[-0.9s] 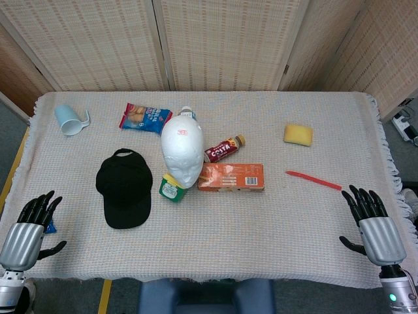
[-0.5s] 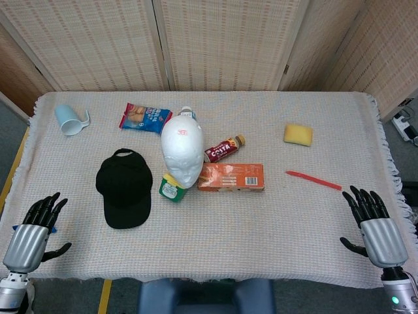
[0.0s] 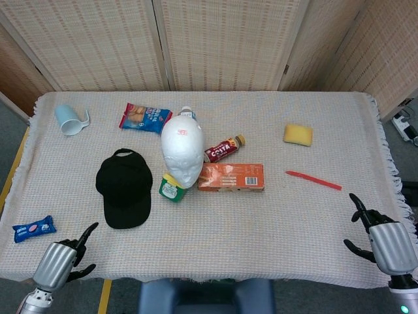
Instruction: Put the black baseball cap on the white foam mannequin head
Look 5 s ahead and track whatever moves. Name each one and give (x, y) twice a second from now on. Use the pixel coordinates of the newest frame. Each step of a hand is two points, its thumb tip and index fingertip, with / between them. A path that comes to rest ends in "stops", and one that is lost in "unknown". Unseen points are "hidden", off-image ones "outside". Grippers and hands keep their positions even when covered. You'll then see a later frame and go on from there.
black baseball cap: (125, 188) (125, 188) (125, 188) (125, 188) (124, 187) (122, 184) (121, 181) (118, 173) (114, 164) (114, 156) (127, 138)
left hand: (95, 265)/(98, 223) (123, 264)/(127, 245) (134, 247)/(135, 236) (133, 232)/(134, 223) (128, 222)/(128, 217) (122, 218)/(121, 213) (119, 213)/(118, 208) (108, 203)/(106, 198) (97, 190)/(93, 185) (95, 177)/(91, 171) (98, 146)/(95, 141)
right hand: (344, 241)/(350, 194) (344, 238)/(347, 192) (344, 236)/(348, 190) (345, 235)/(348, 189) (345, 236)/(346, 190) (343, 237)/(343, 191) (342, 238)/(342, 192) (340, 241)/(339, 194) (339, 244)/(338, 196) (340, 245)/(340, 197) (344, 244)/(344, 195)

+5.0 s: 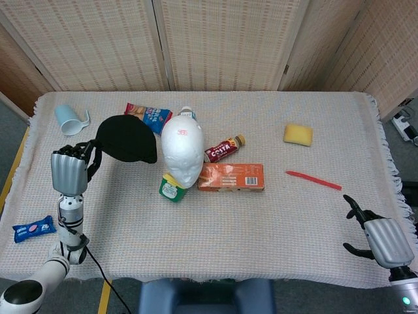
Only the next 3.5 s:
black baseball cap: (127, 138) (135, 116) (155, 98) (191, 106) (194, 124) (180, 140) (178, 148) (179, 149)
left hand: (98, 146)/(95, 141) (113, 125)/(109, 120) (143, 112)/(139, 107) (173, 113)/(170, 108) (164, 127)/(161, 123) (147, 149)/(144, 145) (137, 176)/(131, 152) (98, 213)/(93, 172)

